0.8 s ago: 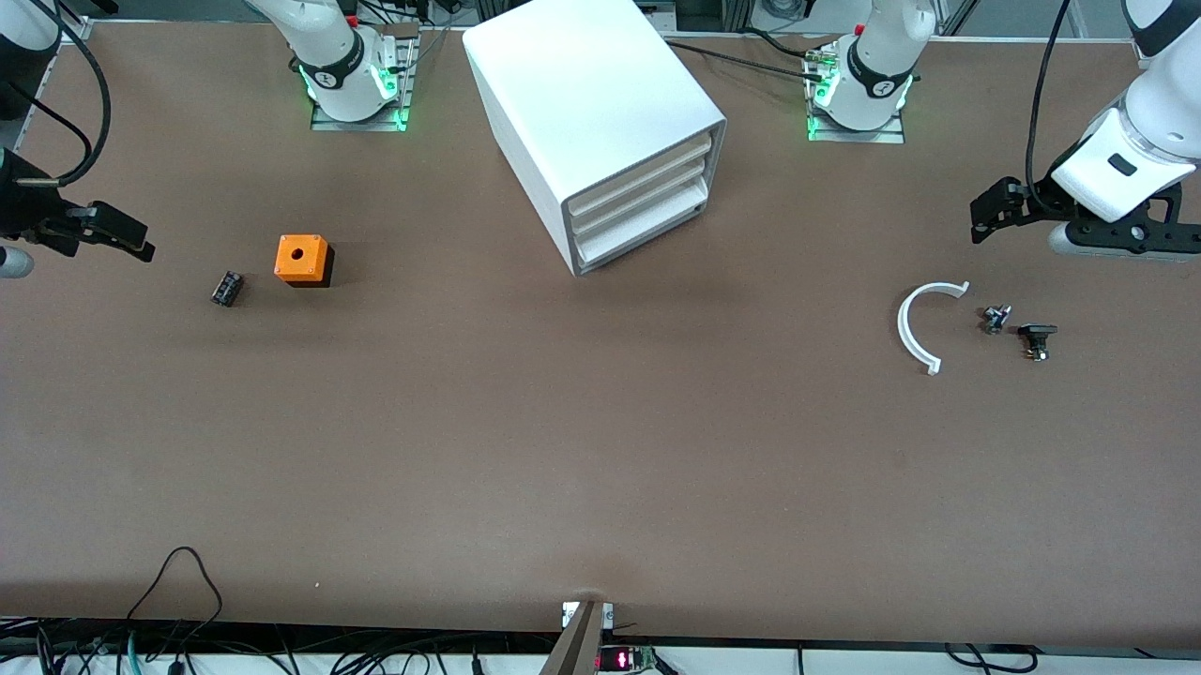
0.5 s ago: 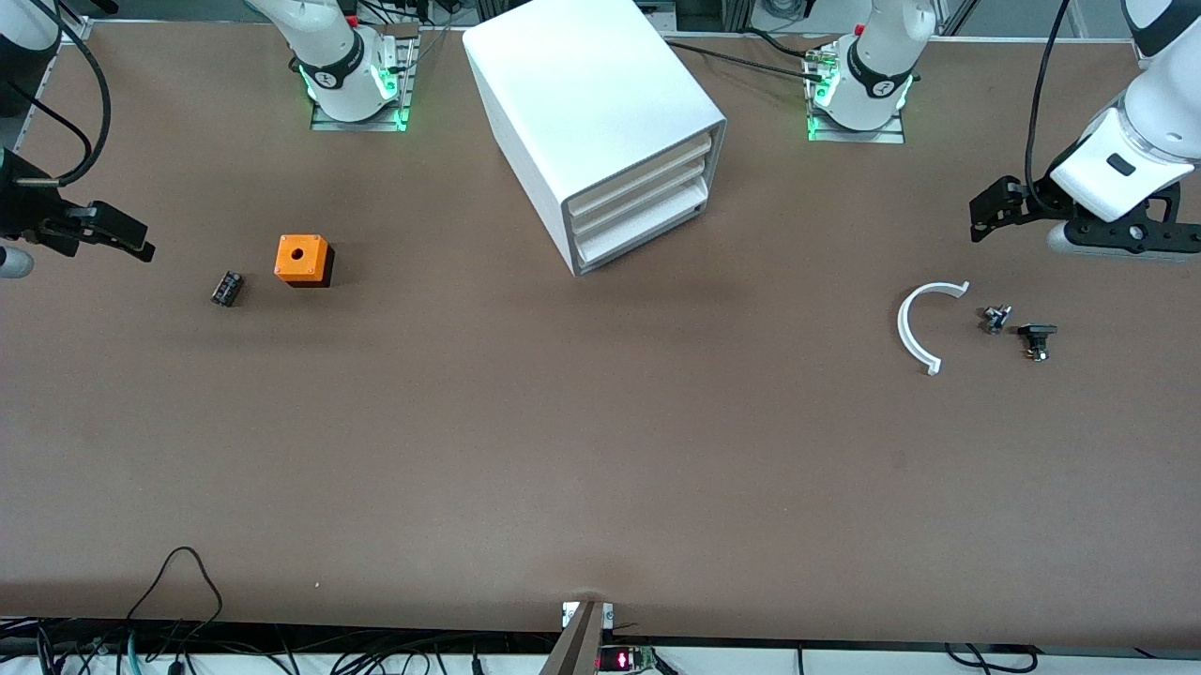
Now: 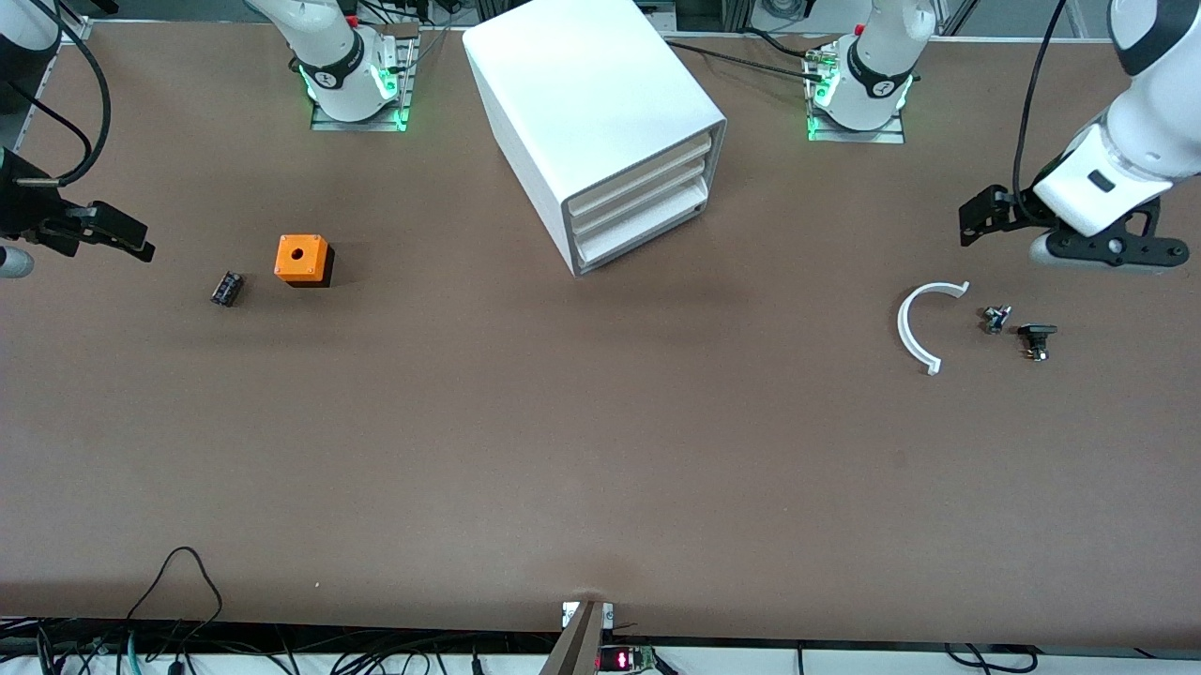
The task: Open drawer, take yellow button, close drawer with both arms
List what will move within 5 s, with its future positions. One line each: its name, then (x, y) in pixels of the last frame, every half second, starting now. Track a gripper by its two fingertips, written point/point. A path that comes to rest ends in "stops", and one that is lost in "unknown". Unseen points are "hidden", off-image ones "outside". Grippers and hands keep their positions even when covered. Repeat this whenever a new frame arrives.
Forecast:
white drawer: (614, 124) (614, 124) (614, 124) (614, 124) (614, 124) (614, 124) (618, 131) (651, 180) (675, 218) stops
robot's left gripper: (964, 240)/(1036, 246) (945, 258)/(1013, 265) (823, 263)/(870, 270) (707, 192)/(739, 204) (664, 158)/(694, 177) (663, 154)/(687, 169) (659, 161)/(672, 169) (704, 219)/(712, 224) (741, 264)/(761, 274) (864, 299)/(909, 318) (980, 237)/(1051, 249)
robot's right gripper: (77, 250)/(147, 255) (80, 250)/(150, 255) (150, 253)/(220, 248) (204, 250)/(275, 238) (209, 232)/(279, 219) (205, 235)/(276, 222) (290, 272)/(357, 244) (409, 291)/(465, 251) (562, 298)/(593, 243) (626, 283)/(638, 227) (656, 261)/(658, 208)

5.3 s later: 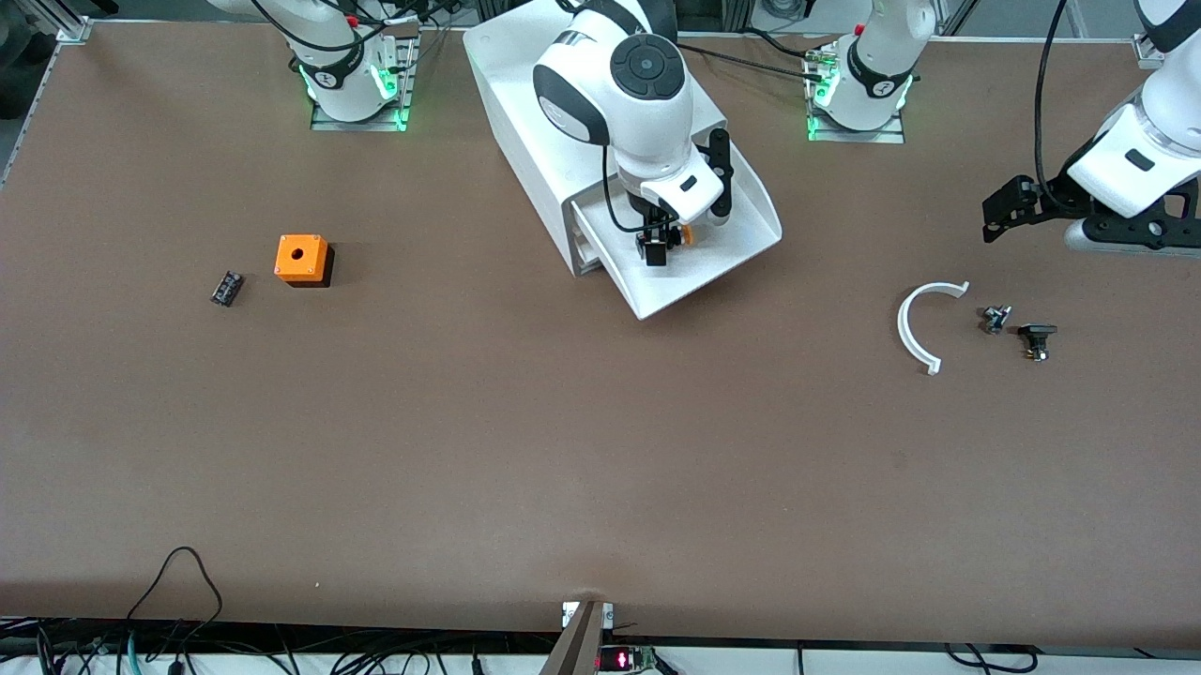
white drawer: (676, 219) (676, 219) (676, 219) (676, 219) (676, 219) (676, 219) (672, 215) (645, 172) (617, 129) stops
yellow button with black body: (664, 238) (664, 238) (664, 231) (598, 268) (480, 311) (354, 352) (244, 387) (256, 378) (269, 369) stops
robot's left gripper: (986, 237)/(1060, 242) (983, 241)/(1056, 244) (985, 242)/(1058, 244) (982, 244)/(1055, 247) (893, 293)/(954, 288) (781, 315)/(832, 299) (716, 304)/(761, 281) (653, 246)/(699, 222) (630, 207)/(675, 184) (642, 221)/(685, 195) (801, 311)/(849, 285)
robot's right gripper: (657, 260)/(658, 207) (649, 261)/(649, 216) (653, 246)/(652, 229) (595, 273)/(600, 253) (400, 355)/(418, 340) (276, 379)/(296, 371) (237, 377)/(255, 369) (235, 369)/(267, 354) (175, 356)/(234, 331) (220, 344)/(283, 331) (191, 305)/(265, 303)

